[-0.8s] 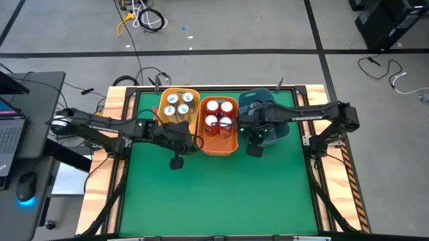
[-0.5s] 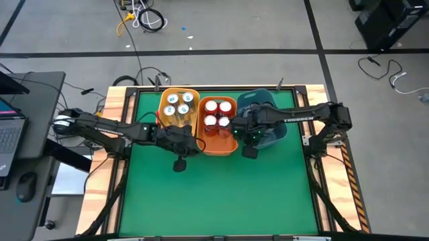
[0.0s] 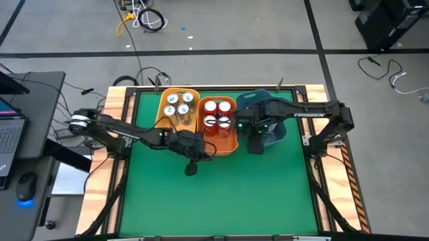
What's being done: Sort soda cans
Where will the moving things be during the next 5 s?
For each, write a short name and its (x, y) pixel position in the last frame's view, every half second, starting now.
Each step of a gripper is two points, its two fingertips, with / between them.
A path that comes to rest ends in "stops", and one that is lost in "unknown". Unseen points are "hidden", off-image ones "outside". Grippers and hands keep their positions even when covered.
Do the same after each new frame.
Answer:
orange plastic bin: (217, 126) (217, 122) (218, 119) stops
robot's left gripper: (211, 159)/(211, 159) (215, 145)/(215, 145) (209, 145)/(209, 145) (186, 149)/(186, 149) (194, 141)/(194, 141) (195, 140)/(195, 140) (195, 138)/(195, 138) (189, 132)/(189, 132) (177, 130)/(177, 130) (167, 129)/(167, 129) (167, 126)/(167, 126)
robot's right gripper: (249, 141)/(249, 134) (267, 144)/(267, 143) (255, 145)/(255, 145) (251, 142)/(251, 142) (251, 142)/(251, 142) (249, 139)/(249, 139) (232, 137)/(232, 137) (246, 132)/(246, 132) (261, 134)/(261, 134) (269, 133)/(269, 133) (268, 124)/(268, 124)

